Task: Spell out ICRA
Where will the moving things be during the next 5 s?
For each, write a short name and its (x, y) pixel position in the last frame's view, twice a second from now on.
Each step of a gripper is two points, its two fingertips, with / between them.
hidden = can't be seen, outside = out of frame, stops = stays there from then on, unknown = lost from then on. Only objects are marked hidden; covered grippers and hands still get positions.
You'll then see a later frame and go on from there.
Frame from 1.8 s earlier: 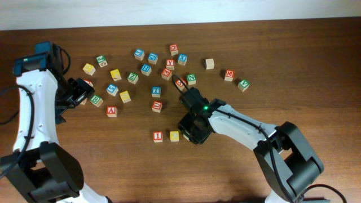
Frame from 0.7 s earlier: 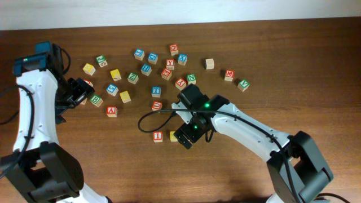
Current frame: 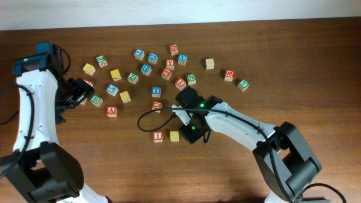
robot's left gripper: (66, 120)/(89, 100) (66, 120)/(89, 100) (66, 120)/(89, 100) (66, 120)/(89, 100) (66, 120)/(89, 100) (66, 120)/(89, 100) (66, 120)/(89, 100) (68, 120)/(90, 99) (103, 108)/(130, 97) (109, 111)/(132, 108) (105, 115)/(122, 113)
robot's right gripper: (186, 138)/(193, 133) (186, 136)/(192, 134) (185, 135)/(192, 135) (184, 136)/(190, 136) (181, 136)/(192, 136) (187, 130)/(200, 130) (247, 92)/(274, 102) (299, 97)/(323, 117) stops

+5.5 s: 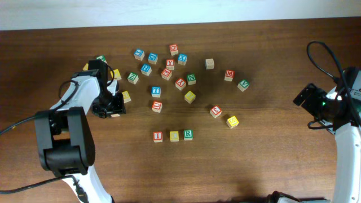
red letter A block: (115, 112) (115, 112) (115, 112) (115, 111) (115, 111) (146, 110) (180, 114) hidden hidden hidden hidden
robot's left gripper: (112, 115)/(124, 114) (111, 114)/(121, 113) (111, 114)/(118, 113) (110, 111)/(120, 110) (112, 112)/(118, 111) (118, 103)/(123, 102) (184, 116)/(189, 116) (202, 130)/(206, 130) (198, 133)/(204, 133) stops

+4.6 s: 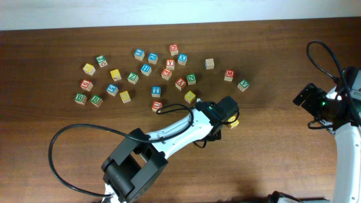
robot's left gripper: (200, 134)/(206, 134) (197, 136)/(203, 136) (198, 134)/(205, 134) (197, 134)/(203, 134) (196, 134)/(204, 134) (197, 130)/(205, 130) (169, 93)/(177, 91) (91, 101)/(100, 97) (98, 125)/(106, 121) (135, 137)/(135, 137) (138, 139)/(138, 139)
robot's right gripper: (299, 97)/(323, 117) (299, 97)/(323, 117) (299, 97)/(323, 117) (299, 97)/(323, 117) (299, 97)/(323, 117) (299, 97)/(323, 117) (299, 97)/(323, 117) (299, 94)/(324, 114) (242, 104)/(263, 116) (225, 127)/(226, 127) (221, 129)/(221, 129)

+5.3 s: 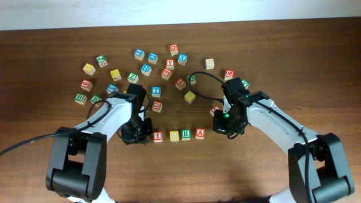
red letter I block: (158, 136) (158, 136) (161, 137) (164, 137) (167, 137) stops
robot's left gripper: (145, 143)/(145, 143) (151, 139)/(151, 139) (154, 139)/(154, 139) (157, 139)/(157, 139) (161, 139)/(161, 139) (161, 138)/(161, 138) (162, 138)/(162, 138) (163, 137)/(163, 137) (161, 138)/(161, 138) (134, 126)/(134, 126) (117, 129)/(119, 128)
robot's right gripper: (217, 131)/(217, 131) (213, 132)/(213, 132) (212, 131)/(212, 131) (208, 131)/(208, 131) (205, 132)/(205, 132) (200, 133)/(200, 133) (199, 133)/(199, 133) (199, 134)/(200, 134) (200, 135)/(200, 135) (206, 124)/(206, 124) (184, 116)/(184, 116)

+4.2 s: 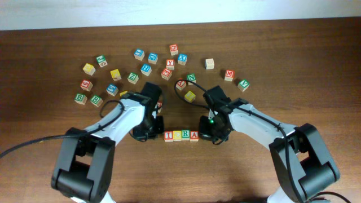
robot's left gripper: (155, 138)/(155, 138) (126, 126)/(127, 125) (117, 130)/(119, 129) (117, 130)/(120, 128) (117, 130)/(120, 128) (117, 130)/(120, 128) (117, 130)/(120, 128) (117, 130)/(120, 128) (122, 130)/(123, 129) (150, 136)/(152, 135) (154, 137)/(156, 137)
robot's right gripper: (202, 137)/(203, 137) (200, 109)/(200, 109) (184, 116)/(184, 116) (181, 121)/(181, 121) (179, 125)/(179, 125) (180, 127)/(180, 127) (179, 128)/(180, 128) (180, 129)/(180, 129) (190, 116)/(190, 116) (219, 132)/(220, 132) (200, 135)/(200, 135)

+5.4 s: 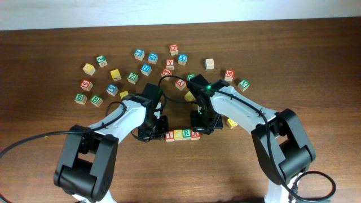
robot's left gripper: (162, 138)/(163, 138) (154, 140)/(154, 140) (154, 140)/(154, 140) (159, 138)/(160, 138) (160, 137)/(160, 137) (135, 129)/(135, 129) (118, 132)/(118, 132) stops
robot's right gripper: (200, 133)/(200, 133) (199, 134)/(200, 134) (198, 135)/(198, 135) (198, 135)/(198, 135) (198, 135)/(198, 135) (214, 143)/(214, 143) (200, 151)/(200, 151) (194, 146)/(194, 146) (192, 144)/(192, 144) stops

